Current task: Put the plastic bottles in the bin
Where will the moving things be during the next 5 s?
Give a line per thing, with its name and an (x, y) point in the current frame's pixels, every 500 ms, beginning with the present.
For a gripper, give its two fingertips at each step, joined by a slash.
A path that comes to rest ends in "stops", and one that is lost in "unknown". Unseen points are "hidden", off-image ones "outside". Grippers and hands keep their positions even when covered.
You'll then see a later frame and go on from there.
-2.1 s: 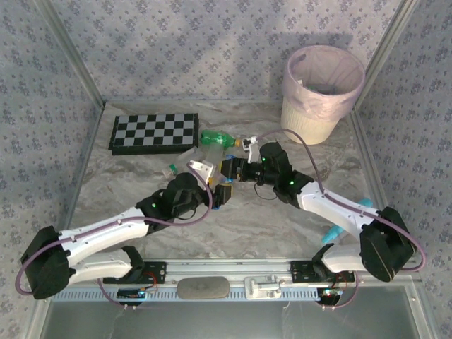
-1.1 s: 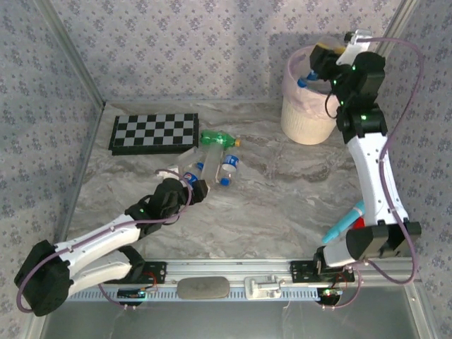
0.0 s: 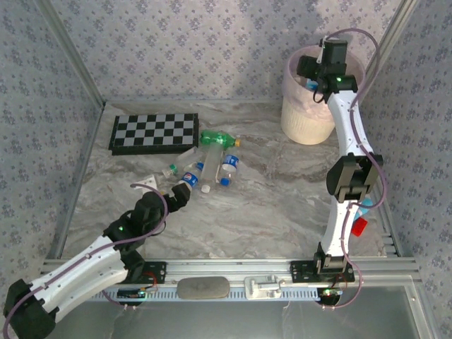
clear Pepsi bottle: (189, 180) (189, 180) (189, 180) (189, 180) (189, 180) (189, 180) (189, 176) (193, 164) (204, 168) (208, 169) (211, 169)
robot's left gripper: (162, 190)/(183, 182) (153, 190)/(174, 180) (149, 174)/(171, 165) (164, 171)/(186, 168) (170, 178)/(190, 176) (178, 182)/(196, 182) (182, 182)/(195, 183) (184, 168)/(196, 169) (196, 171)/(208, 173) (202, 173)/(214, 176) (199, 170)/(218, 175)
robot's right gripper: (306, 57)/(326, 61) (307, 43)/(336, 47) (263, 89)/(292, 86) (251, 131)/(276, 129) (243, 154)/(267, 152) (240, 154)/(264, 152) (239, 154)/(263, 151) (229, 150)/(251, 148) (203, 152)/(218, 152) (200, 157)/(210, 159) (204, 154)/(211, 155)

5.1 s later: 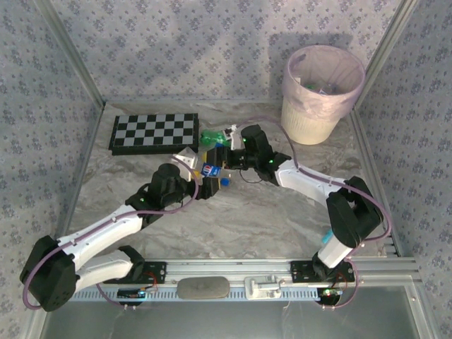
clear Pepsi bottle: (211, 169) (244, 135) (304, 69) (319, 67) (314, 79) hidden (314, 78) stops
robot's left gripper: (199, 170)/(218, 175) (198, 170)/(219, 176) (173, 171)/(195, 168) (148, 186)/(167, 174) (145, 190)/(163, 177) (146, 172)/(167, 162) (154, 163)/(176, 156) (161, 165)/(182, 159) (168, 169)/(190, 165) (170, 164)/(190, 164) (176, 165)/(188, 166)
robot's right gripper: (204, 155)/(211, 155) (238, 117)/(248, 117) (298, 50)/(312, 52) (320, 42)/(333, 46) (309, 53)/(333, 61) (310, 45)/(337, 54) (266, 101)/(290, 104) (246, 153)/(269, 156) stops

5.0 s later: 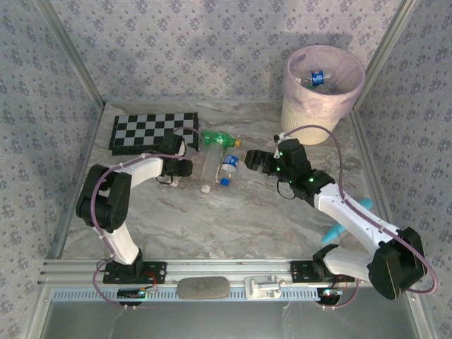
square clear bottle with green neck: (184, 163) (183, 152) (195, 151) (201, 152) (206, 155) (212, 159) (240, 149) (287, 113) (330, 58) (322, 62) (314, 74)
robot's left gripper: (176, 165)/(188, 166) (175, 155)/(187, 155) (187, 152)/(197, 154) (202, 160)/(212, 164) (203, 161)/(214, 166) (201, 160)/(216, 167) (183, 156)/(207, 162) (170, 166)/(192, 162) (177, 178)/(198, 174) stops
robot's right gripper: (248, 152)/(270, 155) (249, 148)/(270, 153) (229, 147)/(244, 148) (210, 149)/(224, 147) (211, 149)/(221, 149) (209, 149)/(218, 148) (246, 135)/(257, 135) (303, 84)/(318, 85) (337, 41)/(354, 45) (321, 46)/(333, 52) (316, 47)/(337, 59)

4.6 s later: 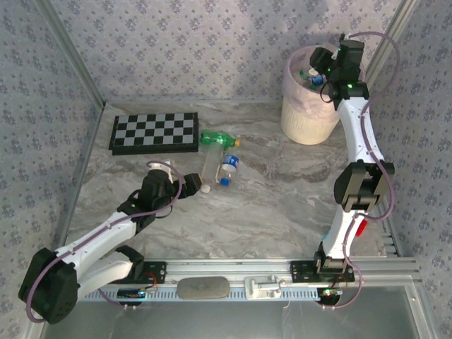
square clear bottle with green neck: (320, 64) (313, 76) stops
robot's left gripper: (177, 178)/(197, 173) (176, 179)/(197, 174) (172, 171)/(194, 166) (175, 170)/(197, 165) (188, 166)/(209, 164) (202, 168)/(223, 172) (204, 168)/(221, 172) (203, 166)/(216, 169) (199, 169)/(212, 171) (203, 164)/(215, 167) (208, 170)/(219, 174)
robot's right gripper: (319, 48)/(332, 54) (317, 46)/(339, 59) (310, 46)/(339, 54) (270, 126)/(296, 128) (261, 157)/(283, 163) (257, 160)/(279, 166) (259, 158)/(281, 165) (261, 158)/(283, 165) (254, 159)/(275, 165) (222, 153)/(239, 156) (212, 153)/(226, 157)

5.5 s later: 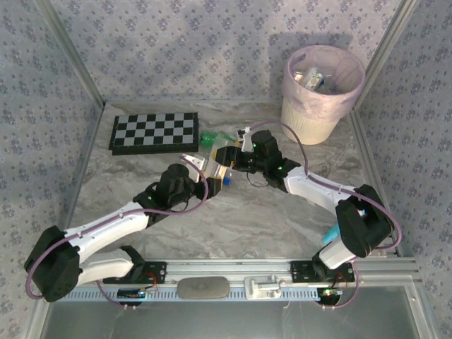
tall clear bottle with white cap: (218, 164) (239, 158) (284, 114) (339, 59) (348, 57) (335, 78) (334, 81) (335, 83) (336, 82) (336, 80) (337, 78)
robot's left gripper: (207, 170)/(221, 175) (194, 163)/(216, 169) (169, 169)/(190, 162) (168, 174)/(189, 166) (167, 174)/(188, 166) (167, 174)/(188, 166) (165, 174)/(186, 166) (164, 174)/(185, 165) (163, 175)/(184, 167) (162, 176)/(183, 167) (169, 174)/(191, 167)
robot's right gripper: (213, 153)/(221, 155) (238, 142)/(246, 145) (305, 101)/(316, 104) (357, 34)/(372, 38) (353, 36)/(367, 41) (333, 63)/(351, 70) (338, 52)/(366, 62) (335, 55)/(362, 65) (330, 55)/(352, 65) (335, 46)/(359, 56) (320, 68)/(345, 78)

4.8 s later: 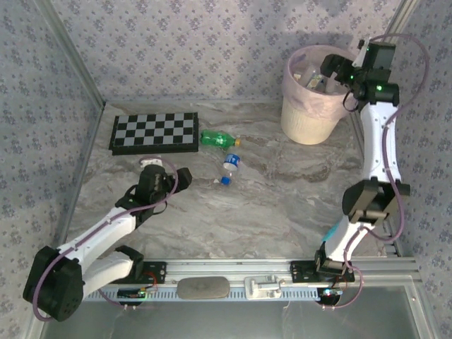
clear bottle with blue and white label: (230, 167) (230, 167) (231, 165) (231, 165) (232, 162) (236, 158) (241, 159) (251, 152) (290, 109) (329, 64) (330, 72)
robot's left gripper: (164, 176)/(185, 168) (195, 171)/(217, 170) (215, 173)/(236, 177) (222, 177)/(233, 179) (224, 177)/(230, 179) (230, 169)/(235, 170) (238, 171)/(243, 173) (229, 167)/(247, 175) (204, 166)/(227, 170) (193, 171)/(216, 171) (191, 172)/(214, 171)
robot's right gripper: (329, 58)/(354, 68) (292, 103)/(317, 108) (271, 150)/(292, 156) (261, 153)/(282, 159) (260, 152)/(280, 159) (245, 150)/(261, 158) (240, 147)/(250, 152) (244, 145)/(252, 149) (294, 86)/(306, 90) (331, 51)/(344, 57) (325, 56)/(338, 62)

